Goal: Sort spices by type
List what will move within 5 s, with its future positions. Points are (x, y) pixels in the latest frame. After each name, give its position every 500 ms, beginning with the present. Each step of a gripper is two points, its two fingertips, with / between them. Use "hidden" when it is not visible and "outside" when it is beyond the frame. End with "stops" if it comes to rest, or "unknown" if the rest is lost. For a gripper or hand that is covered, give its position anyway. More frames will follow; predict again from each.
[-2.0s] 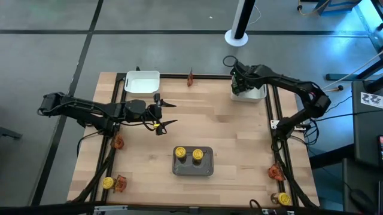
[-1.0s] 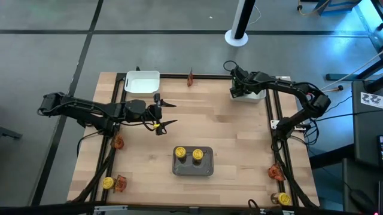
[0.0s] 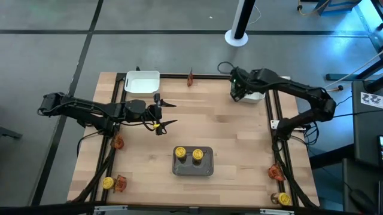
robot's right gripper: (240, 91)/(249, 86) (232, 116)/(239, 108) (233, 138)/(240, 129) (243, 156)/(251, 149) (264, 162)/(275, 156) (276, 167)/(287, 162) (276, 170)/(287, 165) (271, 174)/(281, 169) (269, 176)/(276, 172) (270, 174)/(271, 174) (255, 163)/(255, 163)

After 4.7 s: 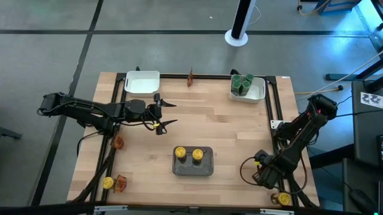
red spice packet: hidden hidden (221, 133) (211, 133) (201, 133) (198, 133) hidden hidden (195, 132) (197, 128) (198, 127)
robot's left gripper: (177, 106)/(178, 119) (178, 109)/(178, 122) (184, 111)/(184, 124) (197, 116)/(197, 129) (206, 126)/(205, 138) (206, 128)/(204, 136) (205, 132)/(205, 133) (204, 131)/(203, 133) (202, 133)/(201, 135) (201, 127)/(200, 129) (201, 127)/(200, 129)
robot's right gripper: (266, 173)/(266, 173) (248, 153)/(248, 153) (229, 135)/(230, 135) (212, 128)/(212, 128) (205, 132)/(205, 132) (203, 132)/(203, 132) (203, 133)/(203, 132) (212, 141)/(214, 133) (221, 140)/(224, 132) (206, 137)/(208, 128) (201, 133)/(203, 123)

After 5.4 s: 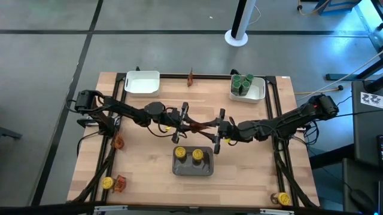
red spice packet: (198, 127) (198, 126) (198, 127) (198, 128) (196, 128) (196, 128) (197, 126) (191, 126) (187, 136) stops
robot's left gripper: (201, 126)/(200, 128) (201, 125)/(200, 128) (201, 125)/(200, 128) (199, 122)/(197, 130) (200, 120)/(198, 127) (199, 125)/(199, 126) (199, 122)/(199, 122) (196, 117)/(196, 117) (188, 117)/(188, 118) (191, 117)/(191, 125) (190, 125)/(189, 133)
robot's right gripper: (198, 130)/(199, 124) (199, 125)/(199, 124) (200, 124)/(200, 124) (200, 125)/(200, 125) (198, 127)/(198, 127) (197, 127)/(197, 127) (197, 127)/(199, 123) (208, 130)/(210, 122) (207, 135)/(209, 128) stops

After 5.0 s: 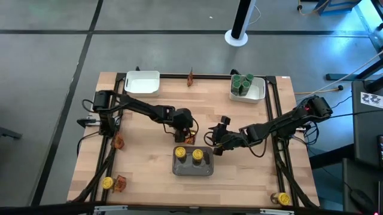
red spice packet: (187, 136) (186, 135) (183, 134) (185, 135) (187, 135) (189, 136) (190, 138) (187, 136) (186, 124) (174, 99) (162, 78)
robot's left gripper: (190, 125)/(189, 133) (188, 129)/(187, 132) (186, 129)/(186, 130) (189, 119)/(189, 119) (188, 125)/(188, 129) (192, 127)/(190, 136) (190, 131)/(189, 134) (189, 132)/(189, 132) (189, 120)/(189, 120) (177, 95)/(177, 95) (161, 72)/(161, 72)

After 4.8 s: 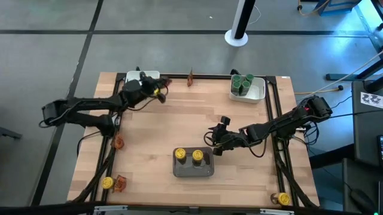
red spice packet: (166, 82) (157, 73) (155, 76) (155, 76) (154, 77) hidden hidden (152, 78) stops
robot's left gripper: (167, 79)/(167, 79) (157, 68)/(157, 68) (155, 71)/(155, 71) (155, 72)/(155, 72) (153, 70)/(157, 72) (158, 70)/(162, 72) (171, 70)/(175, 74) (186, 77)/(189, 81) (189, 77)/(192, 81) (187, 76)/(191, 79) (191, 75)/(194, 78)

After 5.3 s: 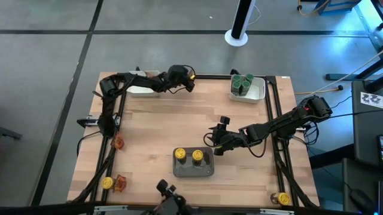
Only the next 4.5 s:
red spice packet: (190, 78) (190, 78) (188, 77) (185, 76) (171, 78) (155, 80) (154, 80) (155, 81) hidden hidden
robot's left gripper: (188, 74)/(192, 77) (189, 76)/(191, 78) (190, 78)/(190, 78) (188, 75)/(188, 75) (169, 70)/(169, 70) (156, 80)/(156, 80) (152, 80)/(152, 80) (155, 81)/(155, 81) (155, 79)/(155, 79) (155, 78)/(156, 80)

